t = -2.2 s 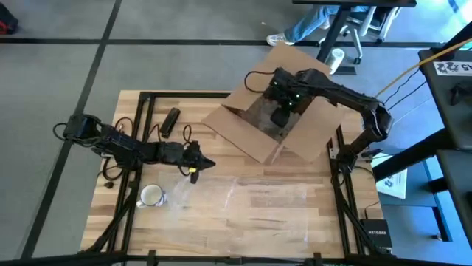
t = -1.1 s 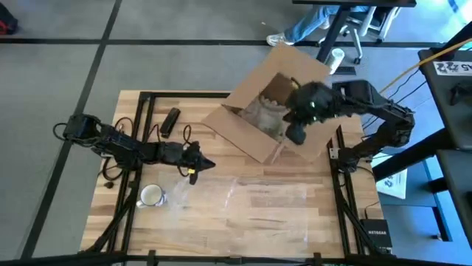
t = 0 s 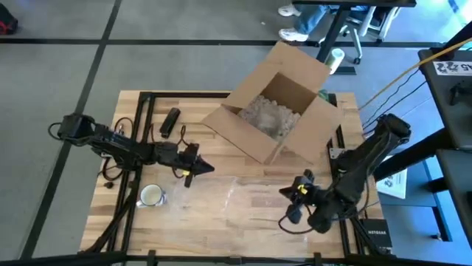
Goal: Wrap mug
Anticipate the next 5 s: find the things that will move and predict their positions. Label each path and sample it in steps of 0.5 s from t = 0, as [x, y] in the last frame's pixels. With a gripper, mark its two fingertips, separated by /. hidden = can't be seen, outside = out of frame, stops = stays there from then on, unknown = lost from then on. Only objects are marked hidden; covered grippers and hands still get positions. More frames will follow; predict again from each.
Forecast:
open cardboard box: [274, 108] [274, 108] [270, 108] [265, 109] [259, 109] [244, 104] [232, 104] stops
left gripper: [215, 170]/[215, 168] [212, 173]/[212, 171] [211, 172]/[211, 170] [210, 172]/[210, 170] [209, 172]/[209, 170] [209, 175]/[209, 173] [205, 184]/[206, 182] [203, 186]/[203, 184] [195, 183]/[196, 181] [179, 179]/[181, 176] [168, 185]/[174, 180]
right gripper: [279, 192]/[280, 190] [281, 175]/[282, 173] [280, 166]/[282, 164] [277, 163]/[279, 161] [272, 159]/[274, 157] [251, 149]/[251, 146] [227, 152]/[227, 150] [235, 173]/[235, 171] [257, 192]/[257, 190] [266, 194]/[266, 191] [267, 194]/[267, 192]

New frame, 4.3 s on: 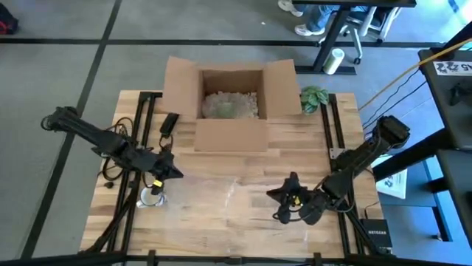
white mug: [151, 196] [151, 196] [151, 196] [151, 196] [151, 196] [151, 196] [151, 196] [156, 188] [167, 182] [193, 199] [221, 207]
left gripper: [183, 177]/[184, 175] [172, 183]/[176, 179] [160, 189]/[169, 183] [149, 195]/[162, 186] [151, 199]/[162, 189] [150, 199]/[157, 189] [152, 195]/[156, 190] [156, 187]/[159, 183] [167, 179]/[170, 174] [195, 194]/[197, 190] [223, 202]/[225, 198]
right gripper: [266, 194]/[266, 191] [266, 194]/[266, 192] [267, 194]/[267, 192] [267, 194]/[267, 192] [267, 194]/[267, 192] [267, 194]/[267, 192] [267, 194]/[267, 192] [267, 194]/[267, 192] [270, 195]/[270, 193] [274, 198]/[274, 195] [276, 203]/[277, 200]

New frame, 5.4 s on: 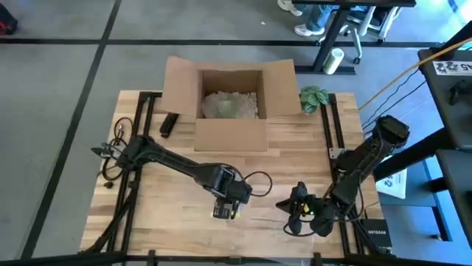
left gripper: [232, 202]/[234, 198] [229, 199]/[231, 195] [231, 200]/[232, 195] [231, 205]/[234, 191] [231, 200]/[236, 182] [218, 196]/[221, 183] [201, 193]/[202, 186] [196, 194]/[196, 189] stops
right gripper: [275, 206]/[276, 204] [277, 214]/[277, 211] [275, 215]/[275, 213] [275, 215]/[275, 213] [275, 215]/[275, 213] [275, 216]/[276, 214] [276, 218]/[276, 215] [288, 234]/[296, 225] [290, 230]/[301, 219] [283, 210]/[294, 202] [283, 199]/[295, 192]

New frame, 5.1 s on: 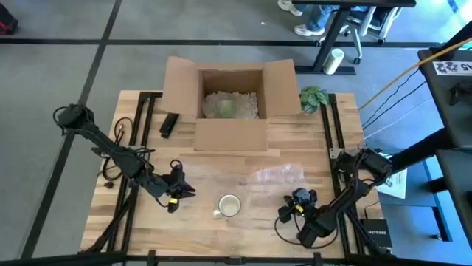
clear bubble wrap sheet: [240, 209] [241, 211] [242, 213] [242, 213] [242, 213] [242, 213] [242, 213] [242, 213] [240, 213] [233, 213] [227, 215]
left gripper: [196, 195]/[196, 191] [197, 194]/[197, 190] [196, 194]/[196, 190] [195, 197]/[195, 193] [199, 191]/[199, 187] [203, 185]/[203, 181] [204, 185]/[204, 182] [204, 185]/[204, 181] [201, 191]/[201, 187] [198, 197]/[198, 193] [196, 202]/[196, 197]
right gripper: [284, 197]/[296, 191] [280, 206]/[296, 201] [293, 201]/[307, 195] [289, 196]/[293, 193] [298, 180]/[299, 178] [310, 191]/[310, 189] [313, 191]/[313, 188] [311, 196]/[311, 188] [297, 198]/[298, 195] [272, 198]/[272, 196] [229, 193]/[229, 191]

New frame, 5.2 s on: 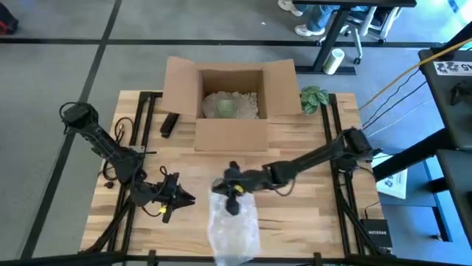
clear bubble wrap sheet: [225, 216] [221, 214] [220, 213] [220, 212] stops
left gripper: [195, 203]/[195, 198] [187, 198]/[188, 194] [183, 195]/[184, 190] [183, 192]/[184, 187] [183, 192]/[185, 188] [185, 198]/[186, 194] [186, 205]/[187, 199] [194, 206]/[195, 200] [200, 201]/[200, 194] [206, 196]/[205, 188] [206, 196]/[206, 188]
right gripper: [212, 191]/[212, 188] [205, 190]/[206, 184] [208, 194]/[210, 187] [217, 201]/[219, 194] [223, 206]/[226, 199] [225, 206]/[227, 201] [226, 207]/[228, 202] [226, 205]/[228, 200] [225, 204]/[227, 198] stops

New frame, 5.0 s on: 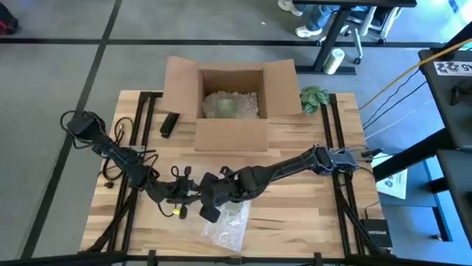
left gripper: [206, 196]/[206, 188] [208, 197]/[207, 191] [206, 200]/[206, 193] [205, 202]/[204, 196] [207, 201]/[206, 195] [209, 200]/[208, 194] [215, 201]/[214, 195] [221, 203]/[220, 197] [221, 206]/[220, 199] [214, 206]/[213, 200] [206, 206]/[206, 201]

